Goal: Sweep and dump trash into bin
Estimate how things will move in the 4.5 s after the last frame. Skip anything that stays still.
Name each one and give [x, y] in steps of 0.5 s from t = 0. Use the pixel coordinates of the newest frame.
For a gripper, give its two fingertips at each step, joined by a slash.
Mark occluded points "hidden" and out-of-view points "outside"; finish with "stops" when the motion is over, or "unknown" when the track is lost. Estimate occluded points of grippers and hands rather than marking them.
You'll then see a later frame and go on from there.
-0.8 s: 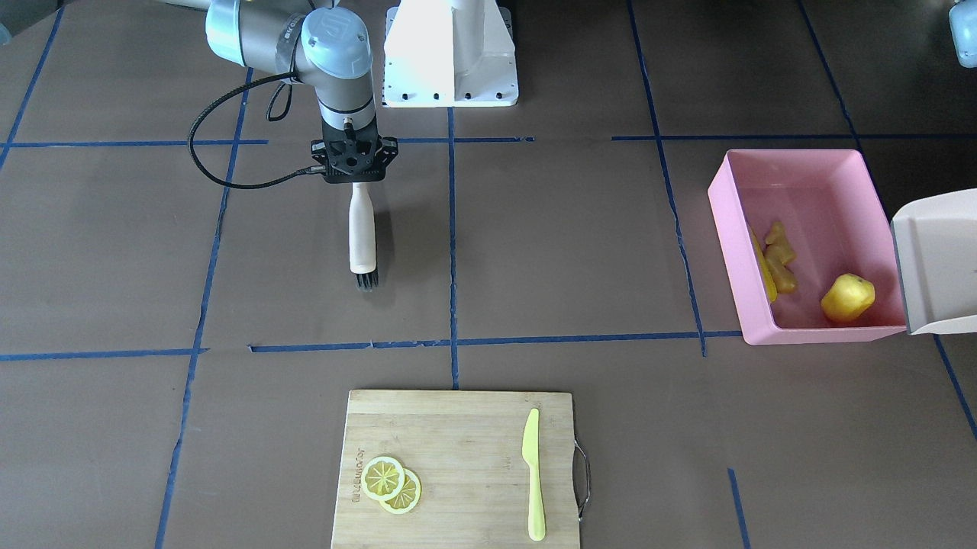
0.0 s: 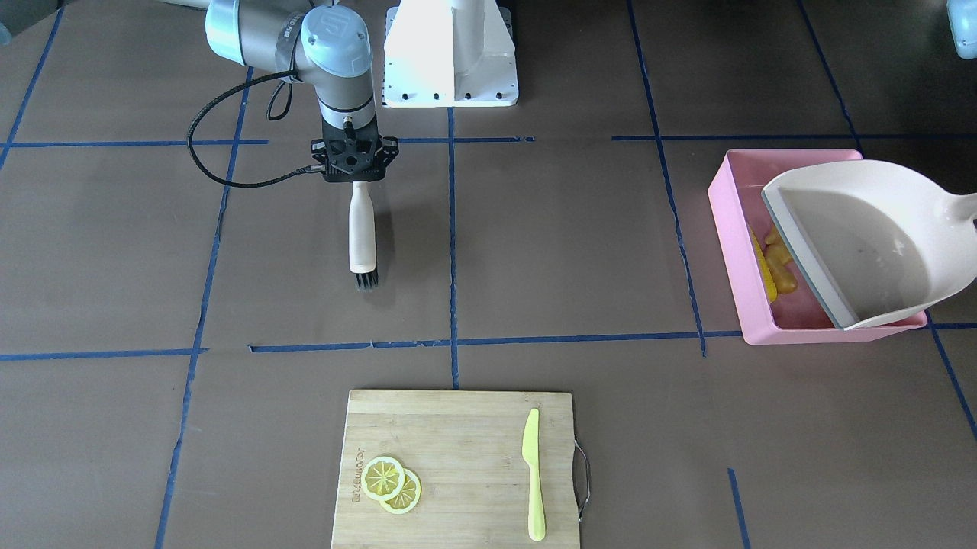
white dustpan: [879, 239] [778, 229] [676, 219] [607, 213] [567, 213] [530, 212] [527, 213] [523, 215] [518, 216] [514, 217]
robot's left gripper: outside/[975, 213] [860, 227]/[848, 208] [747, 217]/[741, 199] [680, 213]/[676, 196] [622, 217]/[618, 201] [604, 219]/[602, 203] [599, 221]/[597, 206] [586, 219]/[584, 204] [584, 221]/[581, 202] [587, 228]/[580, 184]

